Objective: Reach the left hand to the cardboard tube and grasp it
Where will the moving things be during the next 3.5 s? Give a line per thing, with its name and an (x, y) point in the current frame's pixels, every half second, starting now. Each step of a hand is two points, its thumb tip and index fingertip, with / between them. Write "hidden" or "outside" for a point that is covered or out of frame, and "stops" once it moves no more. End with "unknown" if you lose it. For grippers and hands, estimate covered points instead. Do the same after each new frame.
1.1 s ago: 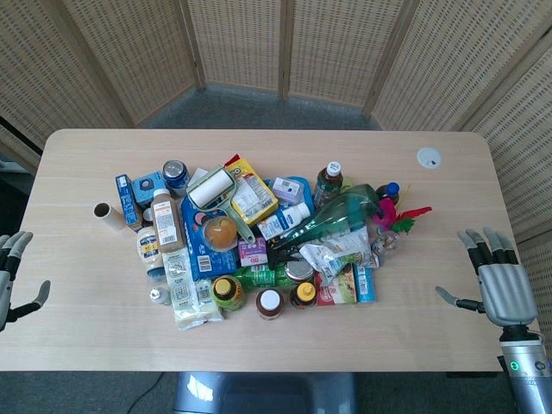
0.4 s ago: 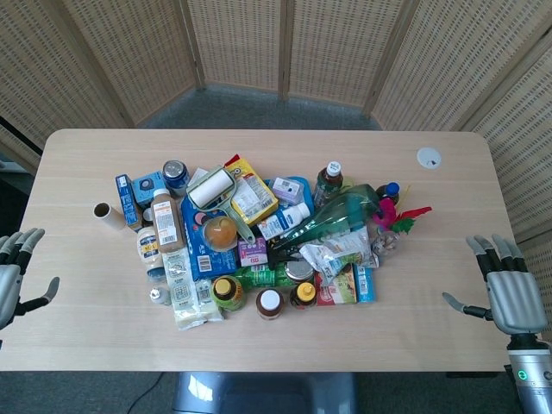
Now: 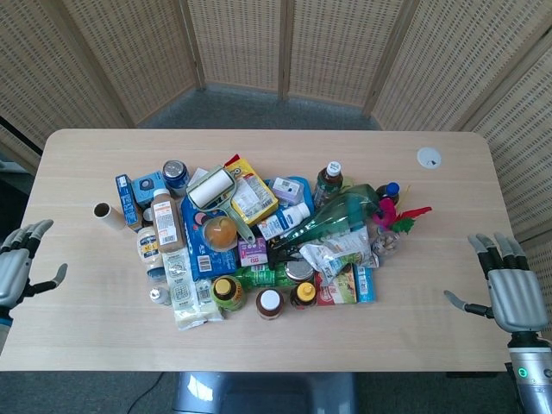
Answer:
cardboard tube: (110, 216) (110, 216) (110, 216) (110, 216) (111, 216) (112, 215) (104, 211) (94, 206)
left robot hand: (65, 265)/(53, 222) (72, 248)/(58, 210) (84, 235)/(67, 203) (97, 229)/(80, 201) (116, 231)/(100, 194) (119, 223)/(111, 197) (104, 216)/(104, 196) (91, 212)/(93, 191)
right robot hand: (445, 292)/(469, 235) (449, 291)/(475, 235) (450, 290)/(478, 235) (457, 288)/(487, 233) (471, 289)/(505, 234) (478, 290)/(515, 235) (471, 289)/(505, 235) (462, 289)/(494, 234)

